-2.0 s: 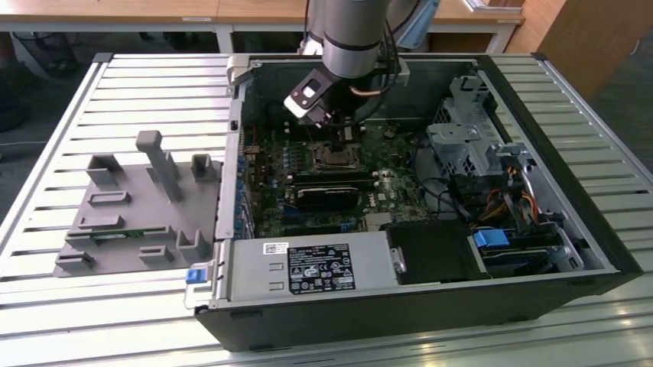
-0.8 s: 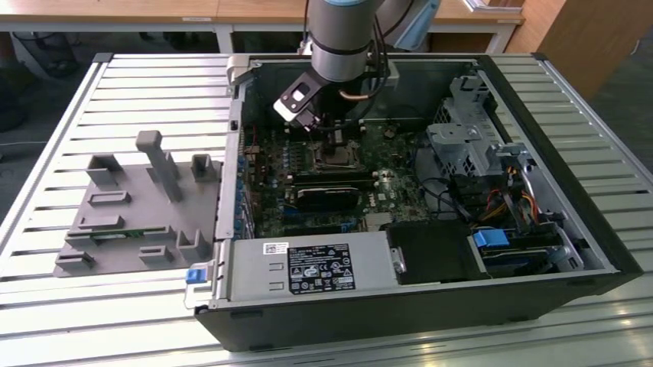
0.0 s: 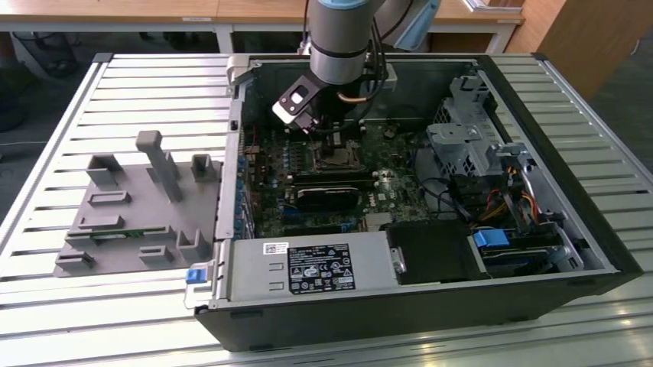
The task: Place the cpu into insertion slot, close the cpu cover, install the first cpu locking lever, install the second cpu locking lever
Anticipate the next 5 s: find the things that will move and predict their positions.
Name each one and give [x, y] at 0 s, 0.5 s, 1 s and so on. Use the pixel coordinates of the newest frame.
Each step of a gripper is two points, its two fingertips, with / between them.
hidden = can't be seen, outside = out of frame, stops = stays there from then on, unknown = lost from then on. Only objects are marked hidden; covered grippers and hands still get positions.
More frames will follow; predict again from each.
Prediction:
gripper: [328, 157]/[328, 156] [328, 153]/[328, 153] [329, 152]/[329, 152] [333, 152]/[333, 152] [336, 152]/[336, 152] [338, 152]/[338, 152] [338, 152]/[338, 152] [338, 152]/[338, 152] [339, 151]/[339, 150] [339, 148]/[339, 148] [339, 144]/[339, 144]

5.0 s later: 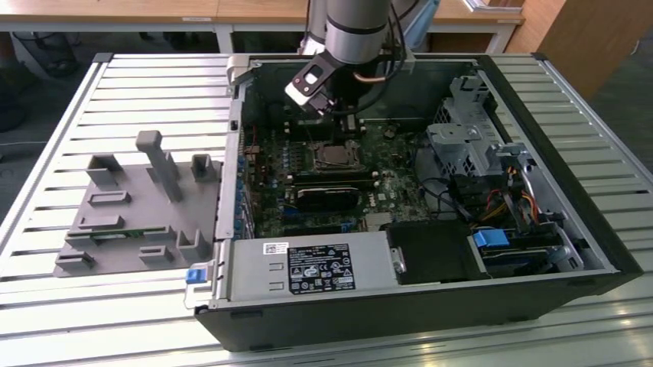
gripper: [339, 144]/[339, 144] [340, 135]/[340, 135] [341, 126]/[341, 126] stops

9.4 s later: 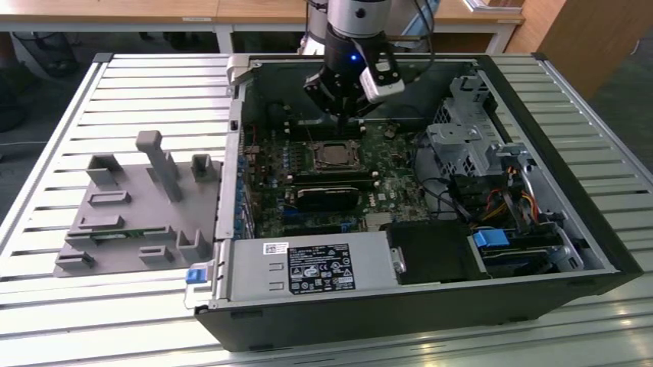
gripper: [342, 134]/[341, 134] [342, 134]/[341, 134] [342, 135]/[341, 135] [342, 133]/[341, 133] [339, 130]/[339, 130] [336, 131]/[335, 131] [332, 131]/[332, 131] [326, 131]/[325, 131] [319, 132]/[319, 132] [313, 131]/[313, 131] [308, 132]/[308, 132]

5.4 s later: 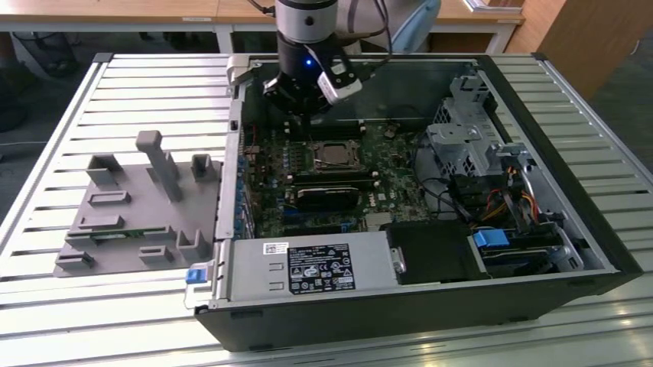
second metal CPU locking lever: [309, 131] [309, 131] [309, 131] [309, 131] [309, 131] [309, 131] [310, 131] [314, 131] [318, 131] [321, 132] [324, 132]
gripper: [306, 131]/[306, 131] [303, 131]/[302, 131] [298, 130]/[298, 130] [296, 128]/[296, 128] [296, 126]/[295, 126] [297, 125]/[296, 125] [302, 125]/[301, 125] [308, 125]/[308, 125] [318, 125]/[317, 125] [324, 125]/[324, 125] [324, 123]/[324, 123]

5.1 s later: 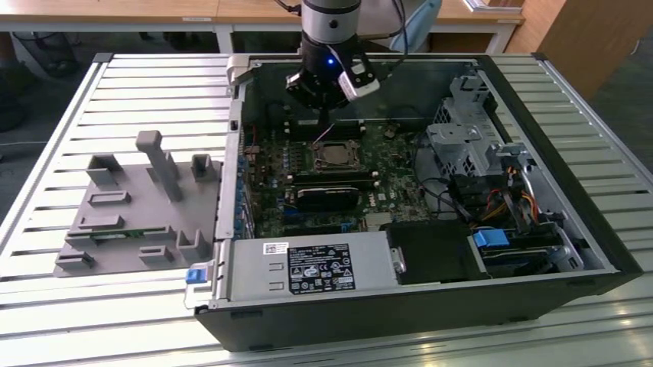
gripper: [324, 123]/[324, 123] [325, 124]/[324, 124] [328, 124]/[328, 124] [333, 125]/[333, 125] [335, 126]/[335, 126] [340, 128]/[339, 128] [341, 130]/[341, 130] [341, 132]/[341, 132] stops

